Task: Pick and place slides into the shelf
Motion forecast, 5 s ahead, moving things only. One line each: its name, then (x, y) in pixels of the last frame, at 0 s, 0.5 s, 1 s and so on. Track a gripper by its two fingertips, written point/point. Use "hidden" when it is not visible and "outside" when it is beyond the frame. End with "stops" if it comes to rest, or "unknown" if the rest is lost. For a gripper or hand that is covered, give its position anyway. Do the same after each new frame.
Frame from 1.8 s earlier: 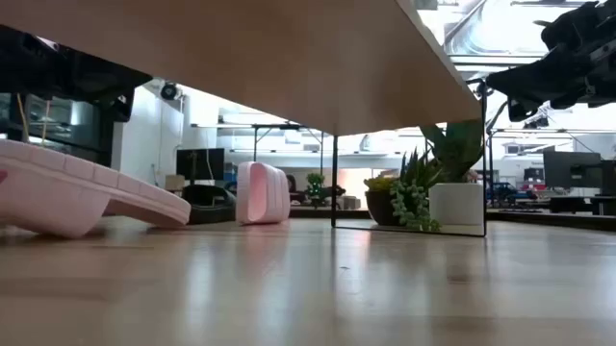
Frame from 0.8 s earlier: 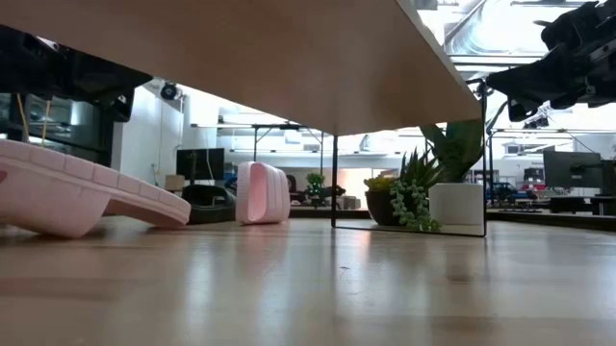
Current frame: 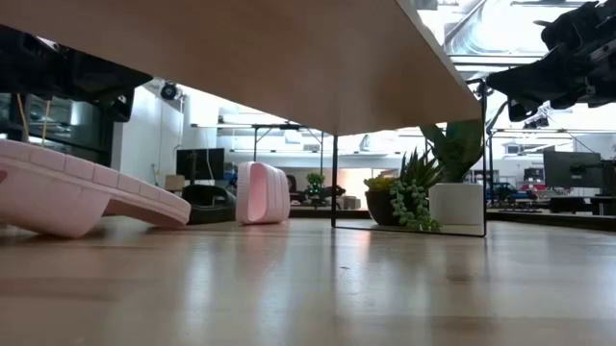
right gripper: (486, 82)/(488, 78) (486, 82)/(488, 78) (486, 82)/(488, 78) (485, 82)/(487, 78) (485, 82)/(487, 78) (485, 81)/(487, 77) (501, 78)/(503, 75) (521, 75)/(524, 72) outside outside outside

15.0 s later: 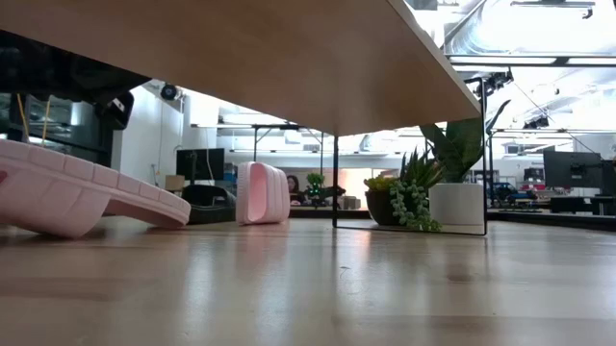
left gripper: (153, 77)/(150, 75) (136, 73)/(132, 71) (118, 69)/(114, 67) (99, 63)/(95, 62) (117, 85)/(113, 84) (144, 102)/(141, 101) (140, 102)/(137, 101) (129, 99)/(125, 98) (117, 96)/(114, 95) (108, 96)/(104, 95) (103, 95)/(99, 94)

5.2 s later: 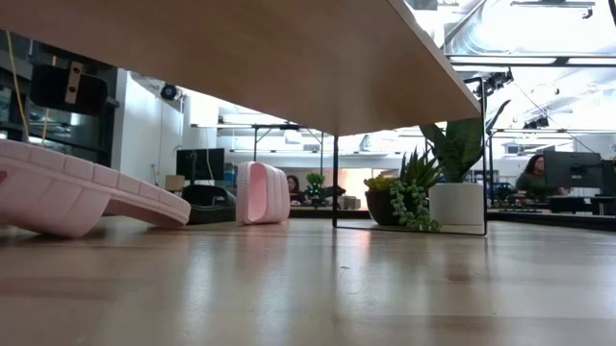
left gripper: (101, 94)/(97, 93) (94, 94)/(90, 93) (106, 94)/(102, 93) (154, 96)/(150, 95) (192, 103)/(189, 102) (204, 101)/(201, 101) (203, 110)/(201, 110) (209, 123)/(206, 123) (214, 133)/(211, 133) (210, 158)/(206, 157) (206, 182)/(201, 182)

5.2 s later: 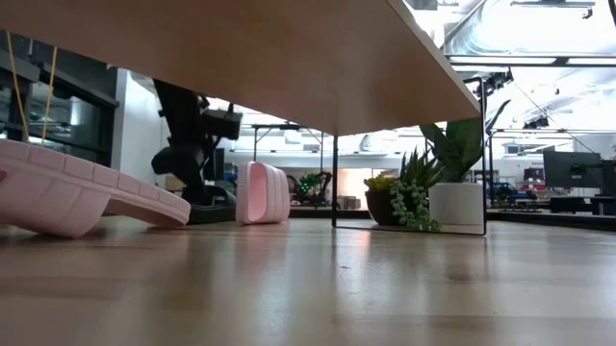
black slide sandal: (208, 205) (208, 205) (208, 205) (208, 205) (207, 205) (207, 205) (203, 190) (203, 145) hidden hidden hidden
left gripper: (204, 192)/(199, 191) (210, 199)/(207, 193) (209, 204)/(210, 195) (209, 204)/(219, 190) (211, 202)/(218, 192) (210, 201)/(213, 196) (208, 179)/(210, 176) (207, 125)/(209, 122) outside outside outside

